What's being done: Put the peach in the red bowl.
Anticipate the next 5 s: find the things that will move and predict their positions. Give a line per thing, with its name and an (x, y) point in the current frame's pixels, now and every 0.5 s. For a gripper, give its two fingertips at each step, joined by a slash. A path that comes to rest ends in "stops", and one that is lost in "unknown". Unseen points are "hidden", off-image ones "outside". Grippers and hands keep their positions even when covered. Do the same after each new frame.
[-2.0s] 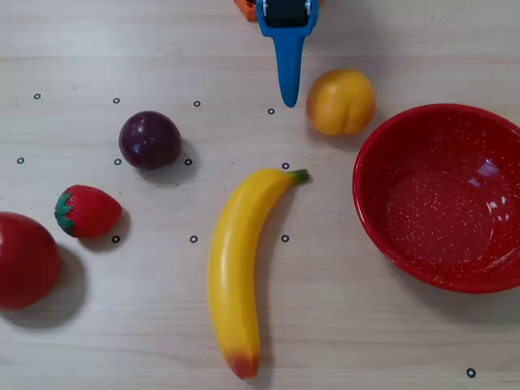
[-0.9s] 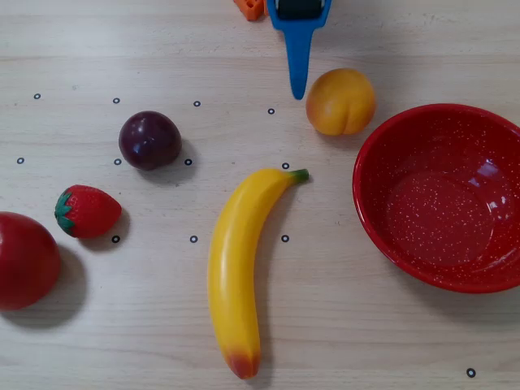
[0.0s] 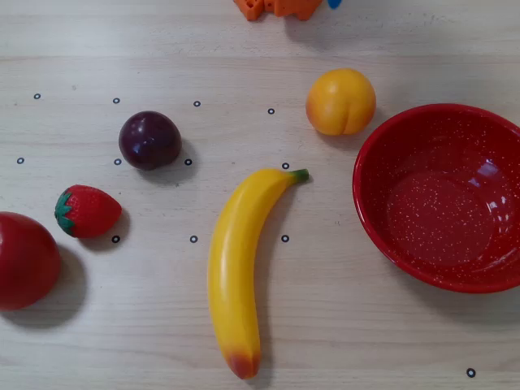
blue gripper: (334, 7)/(333, 5) (356, 46)/(355, 42) (344, 85)/(348, 69) (340, 118)/(349, 79) (339, 145)/(352, 86) (344, 165)/(354, 89) (341, 176)/(352, 91) (337, 177)/(350, 92) (335, 174)/(350, 91) (331, 166)/(349, 91) (331, 150)/(349, 93)

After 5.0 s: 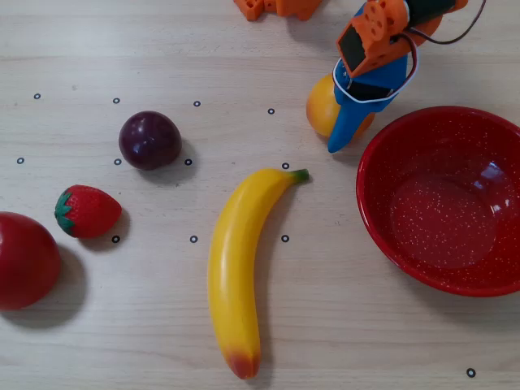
yellow peach: (340, 106) (340, 106) (378, 116) (415, 127) (453, 137) (445, 170) (492, 204) (457, 238) (466, 228) (460, 238) (461, 236)
blue gripper: (331, 150)/(349, 93) (331, 149)/(349, 93) (382, 160)/(375, 107) (433, 170)/(400, 121) (484, 180)/(426, 136) (484, 205)/(417, 171) (506, 202)/(425, 163) (436, 138)/(415, 120) (365, 79)/(362, 76) (315, 90)/(314, 87) (305, 104)/(305, 101)

